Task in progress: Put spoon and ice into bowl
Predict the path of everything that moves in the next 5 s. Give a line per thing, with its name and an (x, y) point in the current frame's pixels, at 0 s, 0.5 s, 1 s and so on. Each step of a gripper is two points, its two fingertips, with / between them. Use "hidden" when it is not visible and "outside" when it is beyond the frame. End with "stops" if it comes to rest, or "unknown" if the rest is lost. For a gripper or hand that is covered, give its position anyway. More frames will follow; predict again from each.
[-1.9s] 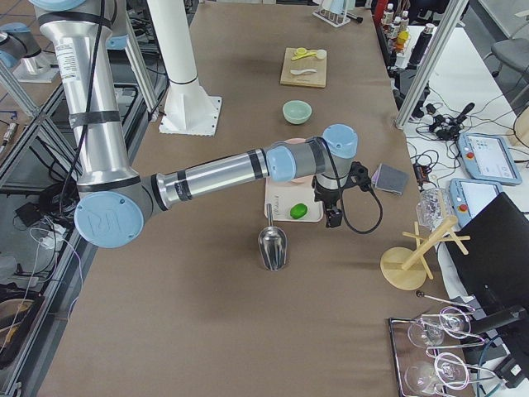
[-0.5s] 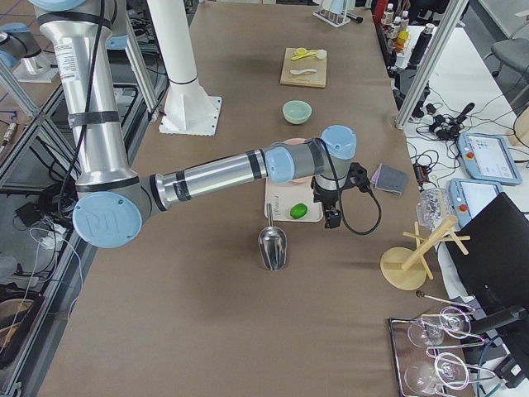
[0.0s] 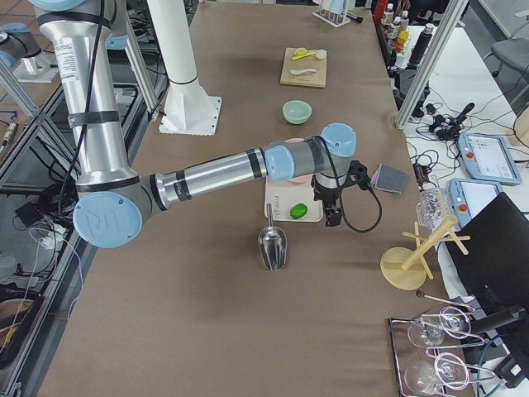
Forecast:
robot's left gripper: outside outside/(302, 4) (309, 26)/(312, 30) (309, 50)/(312, 57) (304, 62)/(306, 67) (302, 67)/(304, 71) (303, 69)/(303, 71) (310, 74)/(310, 74) (313, 82)/(314, 82) (312, 92)/(313, 92) (311, 94)/(312, 95)
robot's right gripper: (317, 200)/(328, 224) (317, 193)/(328, 217) (318, 169)/(325, 192) (318, 141)/(322, 162) (311, 132)/(316, 151) (307, 129)/(311, 147) (306, 128)/(310, 146) (306, 128)/(310, 146) (306, 136)/(311, 153) (307, 141)/(311, 158) (308, 147)/(312, 163)

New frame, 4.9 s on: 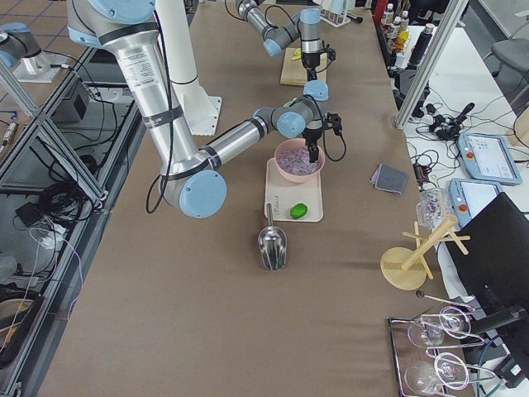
clear ice cube: (308, 165) (308, 165) (308, 165) (308, 165) (308, 162) (309, 148) (305, 131) (299, 117) hidden hidden hidden
robot's left gripper: (311, 94)/(311, 95) (310, 91)/(312, 95) (310, 90)/(313, 95) (310, 89)/(313, 94) (310, 89)/(313, 94) (311, 88)/(313, 93) (316, 66)/(317, 70) (320, 46)/(321, 50) (319, 40)/(320, 44) (318, 22)/(316, 28) (313, 5)/(310, 12)
robot's right gripper: (308, 146)/(312, 162) (308, 151)/(311, 165) (307, 154)/(310, 167) (307, 160)/(308, 165) (306, 157)/(307, 163) (309, 147)/(310, 153) (304, 121)/(304, 126) (295, 106)/(295, 111) (300, 99)/(298, 113) (316, 122)/(316, 140) (324, 168)/(329, 189)

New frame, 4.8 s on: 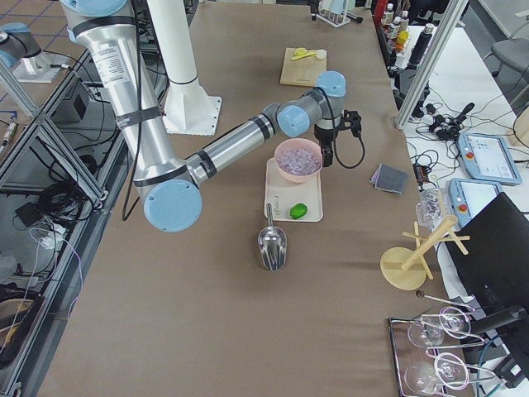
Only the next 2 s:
robot's left gripper: (315, 12)/(313, 18) outside/(307, 4) outside stops
robot's right gripper: (322, 145)/(325, 165) (325, 198)/(333, 221) (325, 224)/(335, 248) (323, 235)/(333, 261) (322, 234)/(332, 260)

